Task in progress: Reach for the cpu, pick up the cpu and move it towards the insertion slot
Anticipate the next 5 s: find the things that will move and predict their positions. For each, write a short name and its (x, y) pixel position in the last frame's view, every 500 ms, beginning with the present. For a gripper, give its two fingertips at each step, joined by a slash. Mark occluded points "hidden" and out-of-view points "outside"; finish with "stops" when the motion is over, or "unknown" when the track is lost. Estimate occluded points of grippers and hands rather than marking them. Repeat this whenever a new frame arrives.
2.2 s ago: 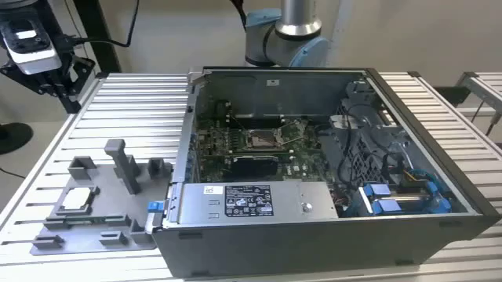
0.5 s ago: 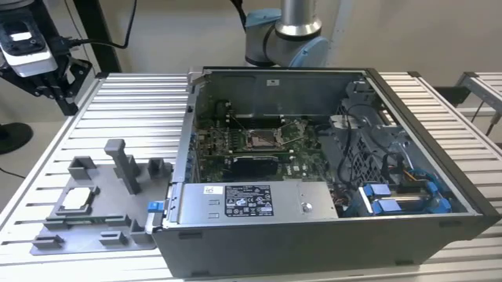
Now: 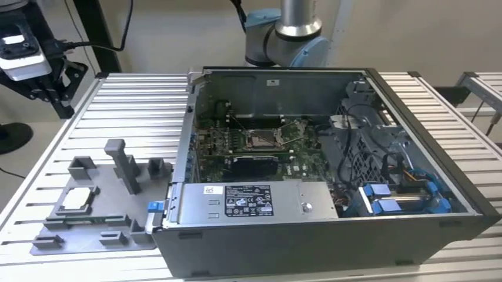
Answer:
gripper: (68, 113)/(68, 113) (63, 118)/(63, 118) (57, 122)/(57, 122) (52, 127)/(52, 127) (48, 131)/(48, 131) (46, 132)/(46, 132) (46, 132)/(46, 132) (46, 132)/(46, 132) (72, 126)/(11, 127) stops

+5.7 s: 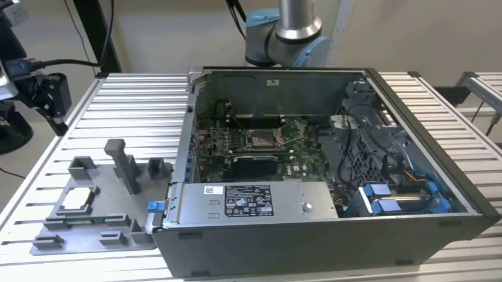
gripper: (72, 127)/(11, 128) (72, 128)/(12, 129) (73, 130)/(13, 131) (74, 131)/(14, 132) (74, 131)/(14, 132) (74, 132)/(15, 133) (74, 132)/(15, 133) (75, 133)/(16, 134) (75, 134)/(17, 135) stops

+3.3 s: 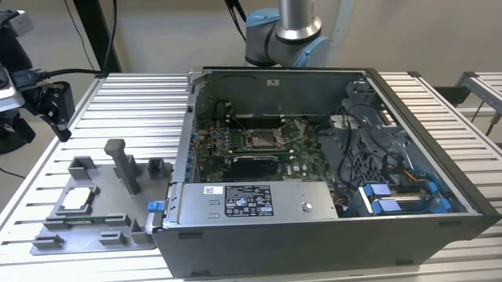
gripper: (75, 133)/(16, 134) (75, 134)/(16, 135) (76, 135)/(17, 136) (77, 136)/(18, 137) (77, 137)/(19, 139) (78, 139)/(20, 140) (79, 140)/(21, 141) (79, 141)/(22, 143) stops

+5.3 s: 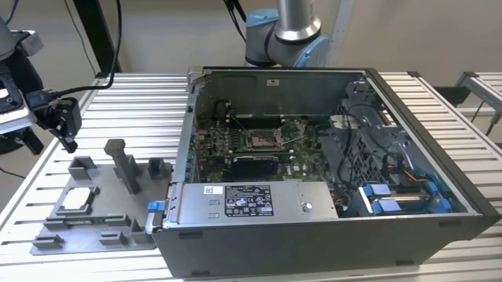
gripper: (81, 144)/(24, 146) (81, 146)/(26, 147) (82, 147)/(26, 148) (82, 148)/(27, 150) (83, 150)/(28, 151) (82, 151)/(28, 153) (82, 152)/(27, 154) (82, 154)/(28, 156) (84, 157)/(30, 158) (85, 159)/(32, 160) (86, 160)/(33, 162)

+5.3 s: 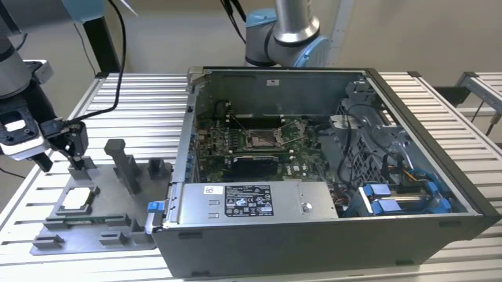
gripper: (86, 161)/(34, 163) (87, 163)/(35, 164) (88, 164)/(36, 166) (88, 164)/(36, 166) (88, 164)/(37, 166) (88, 165)/(37, 167) (88, 166)/(37, 168) (87, 168)/(37, 170) (88, 170)/(38, 172) (90, 173)/(40, 176) (91, 177)/(42, 179)

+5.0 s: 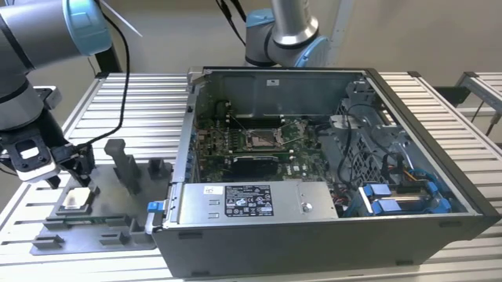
gripper: (91, 177)/(42, 179) (93, 180)/(44, 183) (93, 183)/(45, 186) (94, 187)/(46, 189) (94, 189)/(46, 191) (95, 190)/(47, 192) (95, 191)/(48, 194) (96, 192)/(49, 195) (96, 193)/(50, 195) (96, 193)/(50, 195) (76, 197)/(76, 197)

